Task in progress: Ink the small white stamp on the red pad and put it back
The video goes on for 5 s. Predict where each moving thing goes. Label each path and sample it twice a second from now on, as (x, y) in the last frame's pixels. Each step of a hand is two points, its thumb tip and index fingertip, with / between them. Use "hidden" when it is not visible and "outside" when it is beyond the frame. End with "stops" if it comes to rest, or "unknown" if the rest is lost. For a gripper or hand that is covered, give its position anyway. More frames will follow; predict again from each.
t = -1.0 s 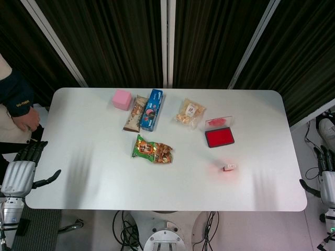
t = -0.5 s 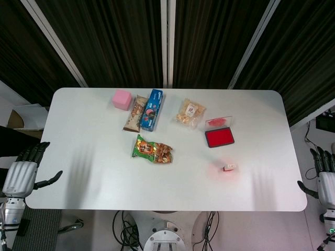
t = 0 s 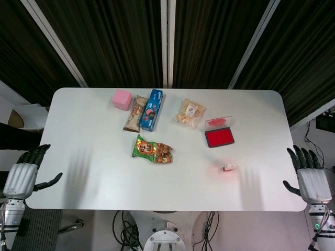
small white stamp: (229, 167) (229, 167) (229, 167) (229, 167) (229, 167) (229, 167) (229, 167) (229, 167) (229, 166) (230, 153) (229, 143)
left robot hand: (62, 174)/(50, 145) (59, 175)/(47, 147) (56, 176)/(44, 148) (54, 176)/(43, 149) stops
right robot hand: (284, 181)/(287, 149) (261, 180)/(254, 150) (239, 173)/(232, 149) (233, 172)/(226, 153) (231, 171)/(226, 158) (229, 171)/(227, 161) (229, 170)/(226, 162) (228, 170)/(226, 163) (228, 168)/(226, 162) (229, 156)/(227, 149) (228, 147)/(226, 139)
bystander's human hand: outside outside outside (9, 106)/(4, 108) (9, 113)/(3, 115) (5, 116)/(1, 119) (10, 113)/(6, 116) (14, 116)/(8, 119) (9, 121)/(4, 124) (7, 119)/(2, 122) (11, 115)/(6, 119)

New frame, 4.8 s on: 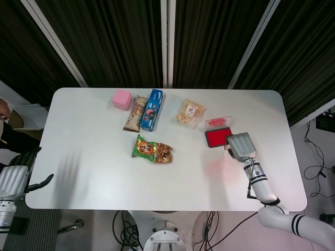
small white stamp: (230, 146) (228, 139) (225, 136) (224, 136) (226, 137) (229, 147) (230, 162) (227, 166) stops
right robot hand: (229, 150)/(227, 142) (227, 143)/(224, 135) (224, 140)/(221, 133) (224, 140)/(221, 132) (225, 141)/(222, 133) (227, 150)/(225, 143) (229, 165)/(226, 158) (226, 169)/(224, 163) (226, 170)/(222, 162) (228, 172)/(222, 158) (247, 173)/(242, 148)
bystander's human hand: (9, 116)/(4, 120) (14, 113)/(9, 117) (14, 114)/(9, 118) (15, 111)/(10, 115) (13, 113)/(8, 116) (10, 115)/(5, 119) (8, 118)/(3, 121) (10, 119)/(5, 123) stops

